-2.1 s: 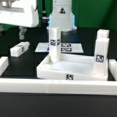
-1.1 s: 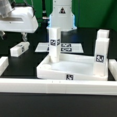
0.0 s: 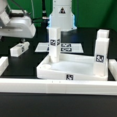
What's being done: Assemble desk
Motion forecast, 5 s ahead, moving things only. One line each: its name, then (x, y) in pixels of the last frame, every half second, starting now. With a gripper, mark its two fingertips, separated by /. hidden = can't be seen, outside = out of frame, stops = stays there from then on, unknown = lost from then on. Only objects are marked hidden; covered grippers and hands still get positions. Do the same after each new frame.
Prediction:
white desk leg: (20, 49) (20, 49) (20, 49) (20, 49) (20, 49) (19, 49) (19, 49) (19, 47) (20, 41) (19, 39) (20, 34)
gripper: (4, 42)/(20, 43) (4, 41)/(19, 42) (6, 42)/(21, 43) (5, 45)/(20, 47) (8, 47)/(23, 50) (8, 48)/(23, 50) (9, 47)/(20, 49) (10, 47)/(17, 48) (13, 33)/(20, 34) (10, 35)/(17, 37) (12, 26)/(21, 27)

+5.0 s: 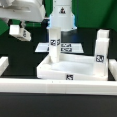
white desk leg: (20, 34) (17, 38) (21, 38) (25, 39) (29, 40) (35, 41) (40, 43) (45, 44) stops
gripper: (12, 26)/(21, 27) (11, 25)/(20, 26) (14, 23)/(24, 24) (16, 22)/(26, 24) (24, 22)/(34, 24) (32, 23)/(42, 23) (36, 25)/(46, 25) (40, 27)/(50, 28) (41, 28)/(51, 29) (42, 28)/(52, 29) (41, 27)/(51, 28)

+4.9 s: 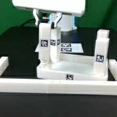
white desk leg: (45, 44) (47, 45) (47, 45) (48, 45) (47, 45) (46, 48) (46, 50) stops
gripper: (41, 27)/(51, 28) (44, 27)/(54, 29) (43, 28)/(53, 29) (45, 28)/(55, 29) (43, 28)/(53, 30) (43, 30)/(53, 32) (43, 33)/(53, 34) (43, 33)/(53, 35) (36, 31)/(58, 35) (35, 25)/(58, 28) (36, 29)/(59, 31)

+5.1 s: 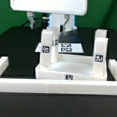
gripper: (36, 29)/(59, 31) (36, 31)/(59, 32) (35, 35)/(57, 36) (41, 35)/(51, 36) (41, 35)/(50, 36) (41, 35)/(48, 37) (43, 35)/(46, 37) (45, 35)/(46, 38) (42, 35)/(50, 39) (39, 35)/(54, 39) (35, 36)/(56, 39)

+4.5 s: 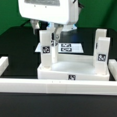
white desk leg: (46, 50) (46, 50) (46, 50) (46, 50) (44, 50) stops
white desk top with attached legs: (73, 67) (73, 67) (73, 67) (73, 67) (71, 67) (70, 67) (71, 67) stops
gripper: (39, 35)/(54, 39) (35, 36)/(56, 39) (34, 37)/(56, 38) (33, 37)/(55, 37) (39, 37)/(49, 37) (39, 37)/(48, 38) (41, 37)/(47, 38) (42, 37)/(46, 39) (43, 37)/(43, 39) (46, 37)/(42, 40) (46, 36)/(46, 42)

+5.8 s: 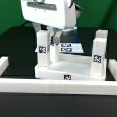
gripper: (40, 37)/(54, 42) (37, 38)/(56, 41) (32, 39)/(55, 40) (37, 39)/(50, 40) (39, 39)/(49, 40) (37, 39)/(45, 40) (39, 38)/(44, 41) (40, 39)/(42, 41) (42, 39)/(39, 41) (43, 39)/(38, 42) (42, 38)/(42, 43)

